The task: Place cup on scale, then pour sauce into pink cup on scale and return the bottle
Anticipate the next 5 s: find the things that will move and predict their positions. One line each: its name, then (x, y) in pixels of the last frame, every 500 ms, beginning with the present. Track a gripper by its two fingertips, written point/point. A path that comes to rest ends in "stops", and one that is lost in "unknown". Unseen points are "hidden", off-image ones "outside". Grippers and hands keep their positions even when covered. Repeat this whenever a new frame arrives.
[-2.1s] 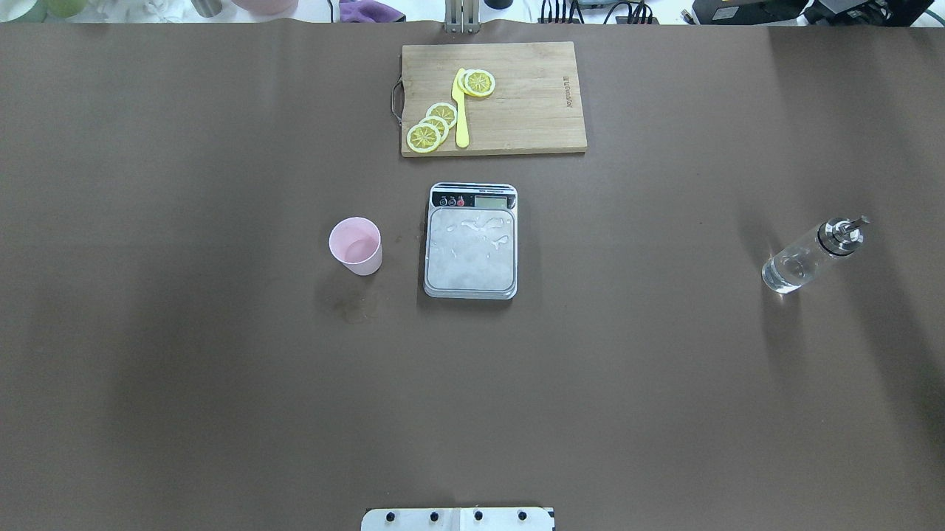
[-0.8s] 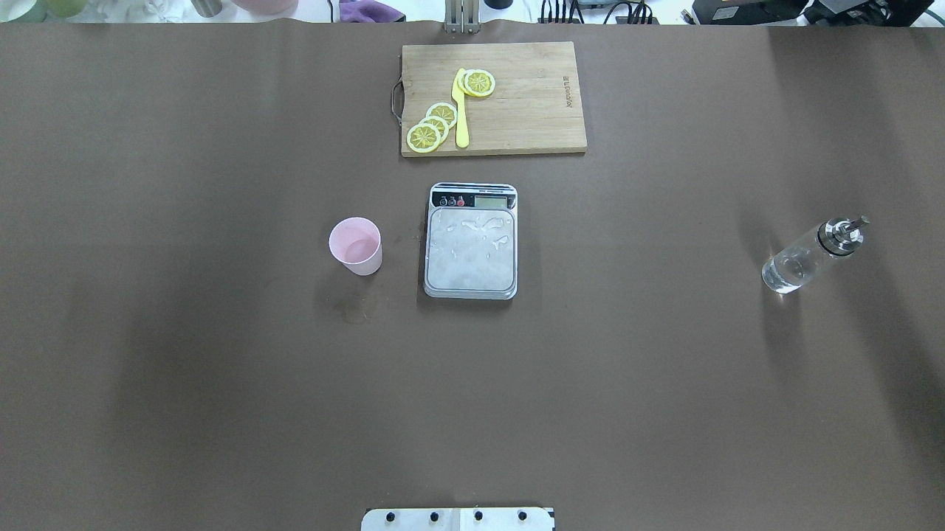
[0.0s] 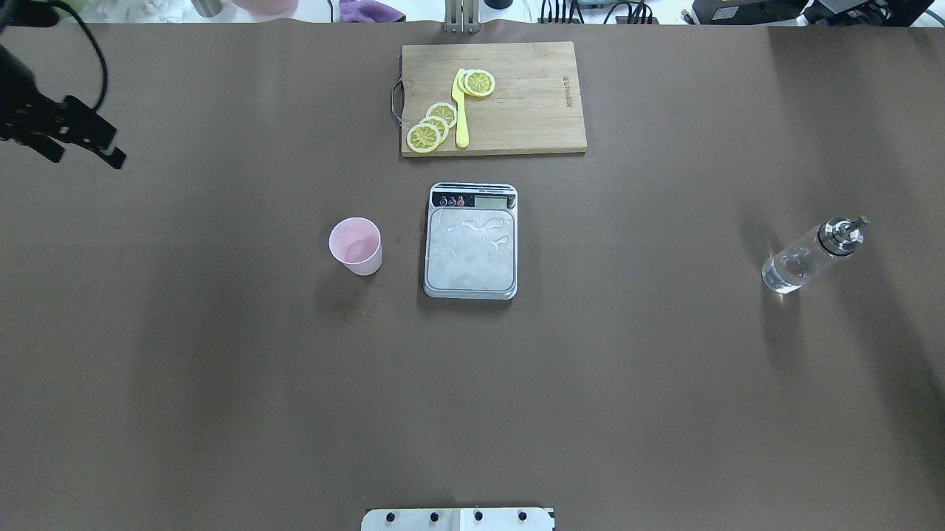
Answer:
pink plastic cup: (356, 245) (356, 245) (356, 245) (356, 245) (356, 245) (360, 246) (380, 243) (416, 235) (451, 227) (464, 226) (466, 228)
robot's left gripper: (65, 158)/(123, 165) (209, 221)/(267, 227) (272, 240)/(328, 242) (290, 237)/(343, 239) (299, 247)/(348, 248) (320, 252)/(342, 253) (357, 235)/(358, 235) (411, 201)/(413, 201) (433, 216)/(435, 216) (442, 232)/(444, 232) (438, 231)/(452, 231)

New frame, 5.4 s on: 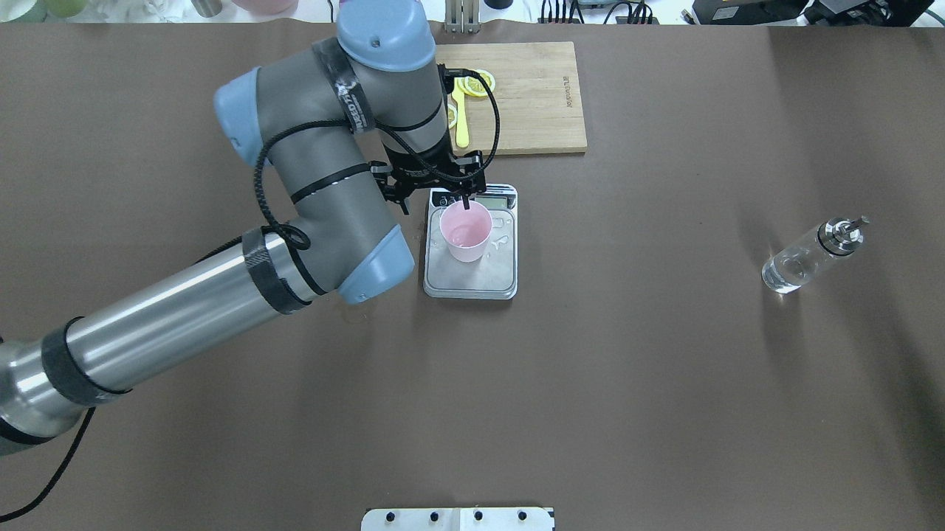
robot's left gripper: (408, 208)/(459, 203) (342, 191)/(406, 182) (306, 167)/(373, 156) (234, 137)/(308, 133) (215, 129)/(290, 127) (210, 124)/(285, 121) (209, 121)/(284, 118) stops
robot's right gripper: outside outside outside outside (932, 281)/outside (923, 268)/outside (901, 272)/(926, 237) (861, 287)/(882, 253) (840, 298)/(860, 263) (821, 289)/(844, 255) (809, 283)/(832, 249)

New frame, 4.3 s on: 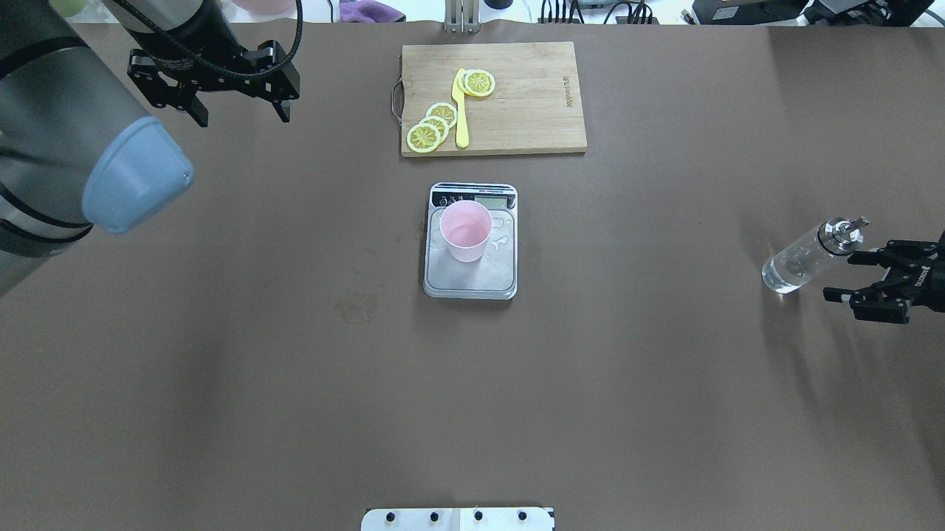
clear glass bottle with metal spout: (811, 255) (811, 255) (811, 255) (811, 255) (811, 255) (811, 255) (811, 255) (807, 254) (798, 244) (775, 219) (742, 200)
robot's left gripper: (207, 119)/(283, 115) (206, 117)/(282, 113) (204, 116)/(280, 112) (204, 115)/(280, 111) (204, 115)/(279, 111) (201, 110)/(277, 106) (200, 109)/(276, 104) (197, 110)/(274, 106) (196, 110)/(273, 106) (182, 98)/(259, 95) (119, 62)/(197, 67)
robot's right gripper: (827, 294)/(849, 260) (815, 285)/(838, 251) (800, 278)/(823, 245) (791, 270)/(814, 238) (788, 267)/(811, 235) (786, 271)/(809, 240) (785, 275)/(806, 245) (778, 271)/(797, 243) (768, 262)/(784, 237) (749, 235)/(767, 211) (710, 211)/(732, 189)

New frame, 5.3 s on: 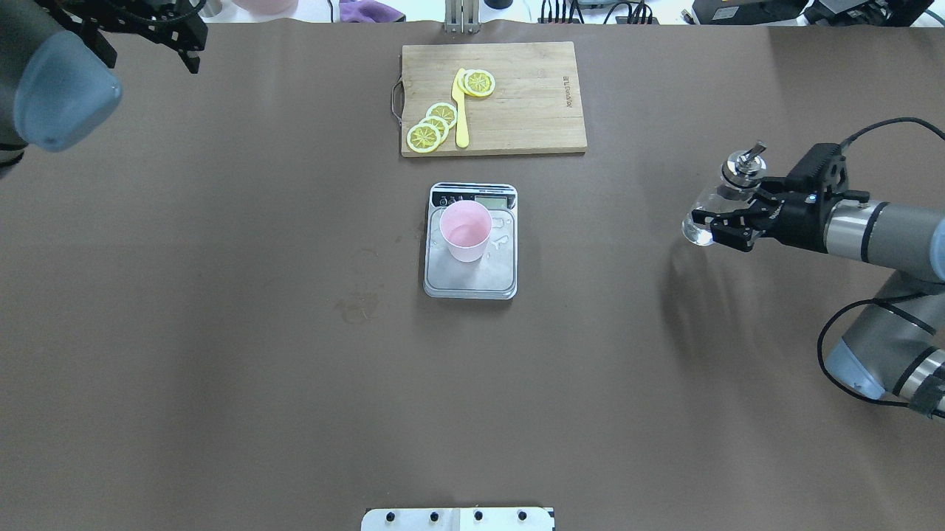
clear glass bottle with metal spout: (723, 198) (678, 203) (612, 223) (566, 237) hidden hidden (563, 225) (571, 220) (570, 215) (569, 210) (569, 201)
robot's left gripper: (80, 57)/(158, 67) (32, 57)/(107, 72) (0, 58)/(71, 72) outside/(43, 87) outside/(36, 94) outside/(35, 94) outside/(34, 94) outside/(29, 98) outside/(26, 104) stops
robot's right gripper: (677, 213)/(700, 191) (640, 229)/(665, 200) (584, 247)/(609, 214) (561, 261)/(584, 227) (552, 254)/(574, 219) (557, 254)/(576, 218) (572, 246)/(587, 207) (585, 238)/(597, 197) (585, 231)/(592, 189) (588, 225)/(590, 182) (590, 218)/(587, 174)

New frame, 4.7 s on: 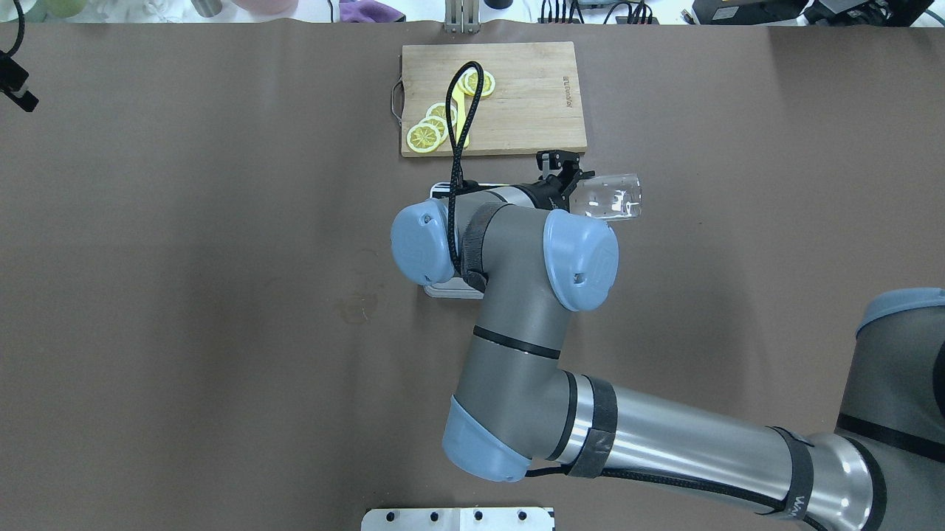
clear glass bottle with metal spout: (569, 204) (569, 198) (570, 193) (567, 190) (577, 208) (609, 196) hidden (721, 176) (764, 187) (796, 198) (806, 210)
robot's right gripper: (590, 220)/(589, 177) (590, 214)/(585, 171) (593, 209)/(584, 166) (591, 206)/(581, 162) (589, 217)/(591, 174) (603, 224)/(618, 182) (661, 204)/(691, 170) (723, 196)/(759, 168) (739, 206)/(772, 186) (764, 210)/(795, 191) (775, 221)/(805, 202)

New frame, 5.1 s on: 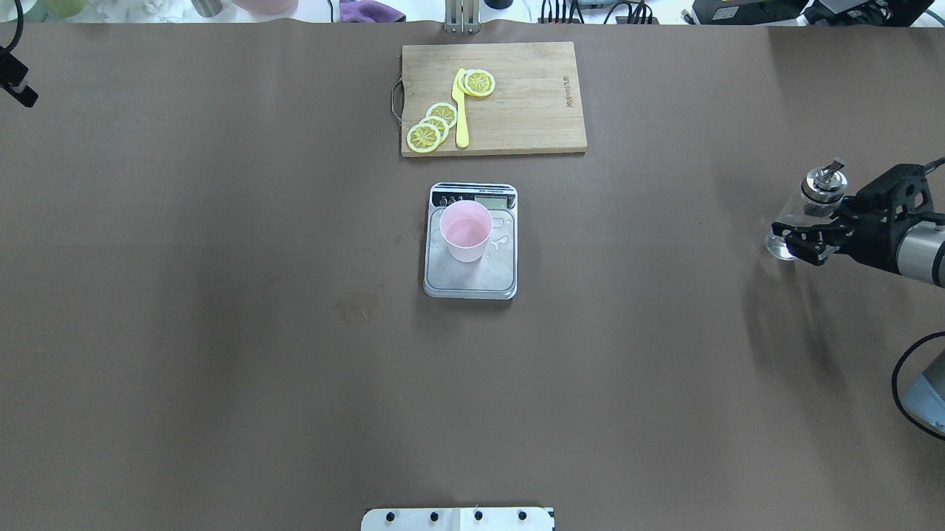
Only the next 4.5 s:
clear glass bottle with metal spout: (805, 212) (804, 216) (802, 228) (805, 235) (808, 242) stops
robot's left gripper: outside/(25, 101) outside/(24, 99) outside/(25, 97) outside/(26, 95) outside/(23, 97) outside outside outside outside outside
robot's right gripper: (775, 224)/(804, 205) (773, 230)/(801, 211) (775, 237)/(803, 217) (808, 266)/(845, 236) (892, 292)/(928, 264) outside outside outside outside outside

